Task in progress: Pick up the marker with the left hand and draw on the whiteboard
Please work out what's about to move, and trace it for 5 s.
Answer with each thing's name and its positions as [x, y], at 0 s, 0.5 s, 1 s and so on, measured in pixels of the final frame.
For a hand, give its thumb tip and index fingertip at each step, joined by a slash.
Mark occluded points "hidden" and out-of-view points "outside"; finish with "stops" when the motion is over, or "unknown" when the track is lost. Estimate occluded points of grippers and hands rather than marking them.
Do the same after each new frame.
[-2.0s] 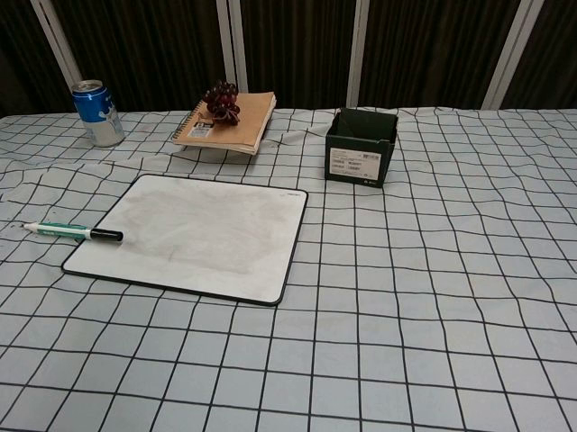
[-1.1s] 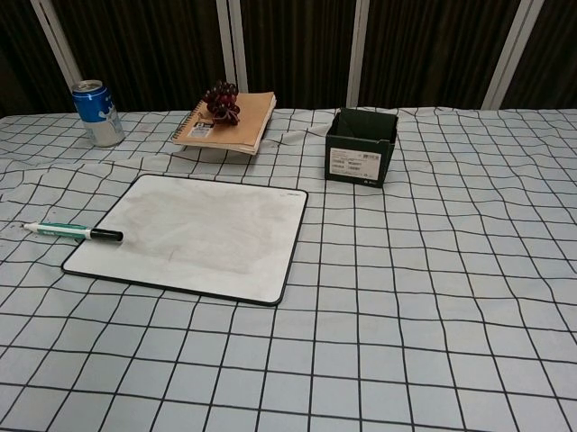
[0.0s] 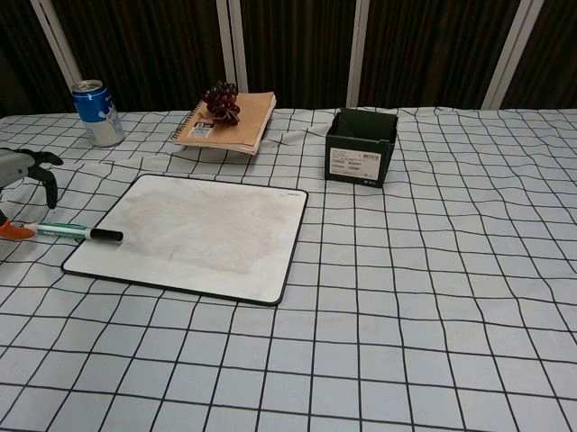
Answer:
green and white marker: [74, 232] [74, 232] [74, 232] [86, 197] [145, 145] [215, 151] [231, 171] [230, 176] [208, 168] [189, 126] [222, 145]
left robot hand: [33, 234]/[51, 207] [64, 239]/[76, 220] [68, 239]/[76, 225] [82, 204]/[86, 192] [142, 155]/[142, 138] [215, 164]/[211, 148] [229, 183]/[227, 168] [227, 187]/[226, 173] [206, 178]/[206, 164] [188, 135]/[187, 121] [218, 157]/[218, 141]

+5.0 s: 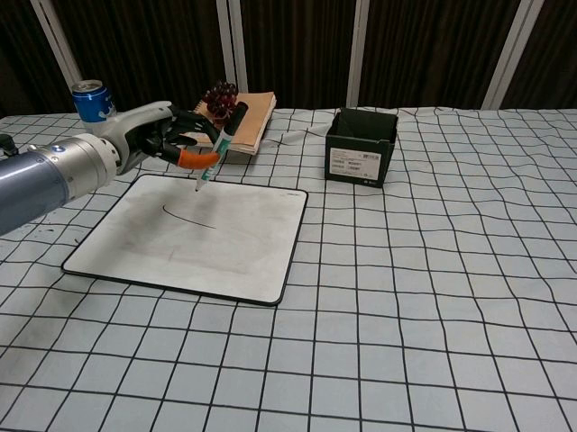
green and white marker: [222, 145] [234, 166] [212, 178] [172, 157] [162, 116] [209, 140] [230, 163] [229, 171] [231, 125] [188, 117] [85, 186]
left robot hand: [218, 157]/[218, 141] [233, 176]/[231, 161] [209, 188]/[210, 175] [170, 166]/[170, 151] [163, 125]/[158, 109] [209, 150]/[205, 135] [229, 173]/[226, 160] [228, 180]/[225, 167] [232, 136]/[226, 122] [184, 127]/[183, 110] [81, 193]/[86, 178]

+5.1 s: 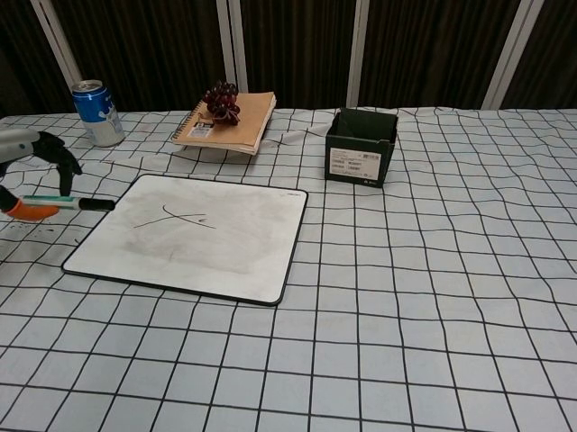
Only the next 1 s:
green and white marker: [61, 203] [34, 256] [20, 281]
left robot hand: [58, 210]/[65, 195] [11, 235]/[23, 209] outside

